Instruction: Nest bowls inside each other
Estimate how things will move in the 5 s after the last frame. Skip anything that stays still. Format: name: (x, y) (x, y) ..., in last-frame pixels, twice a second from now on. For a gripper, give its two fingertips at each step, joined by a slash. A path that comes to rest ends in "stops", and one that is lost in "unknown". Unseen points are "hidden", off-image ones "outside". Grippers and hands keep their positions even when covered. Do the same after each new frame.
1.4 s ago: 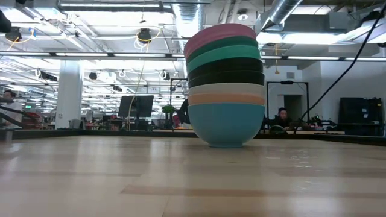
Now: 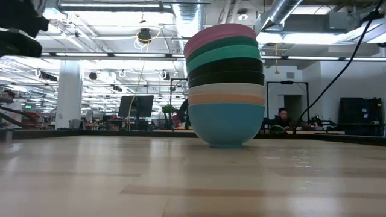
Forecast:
beige bowl: hidden hidden hidden (21, 53) (191, 1) (215, 22) (220, 35) (221, 45) (222, 51) stops
left gripper: outside outside outside (39, 51)/(51, 42) outside (197, 29)/(204, 24) (195, 39)/(207, 33) (194, 48)/(210, 41) outside outside outside

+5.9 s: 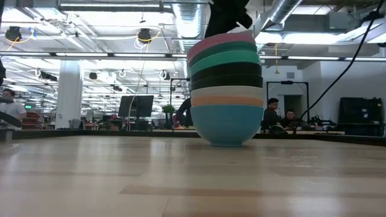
right gripper: (203, 43)/(210, 42) (200, 42)/(206, 41) (199, 41)/(205, 40) (213, 43)/(220, 41) (221, 43)/(228, 42) outside outside outside outside outside outside

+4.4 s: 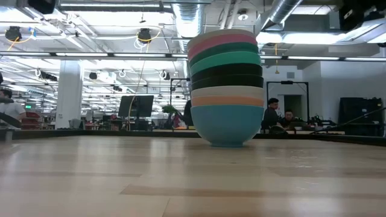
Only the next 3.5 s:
left gripper: outside outside (83, 11)/(70, 3) (90, 25)/(79, 16) (96, 39)/(88, 29) (98, 44)/(91, 34) stops
right gripper: outside outside (317, 38)/(322, 30) (315, 49)/(319, 42) (313, 60)/(316, 55) (312, 64)/(315, 60) stops

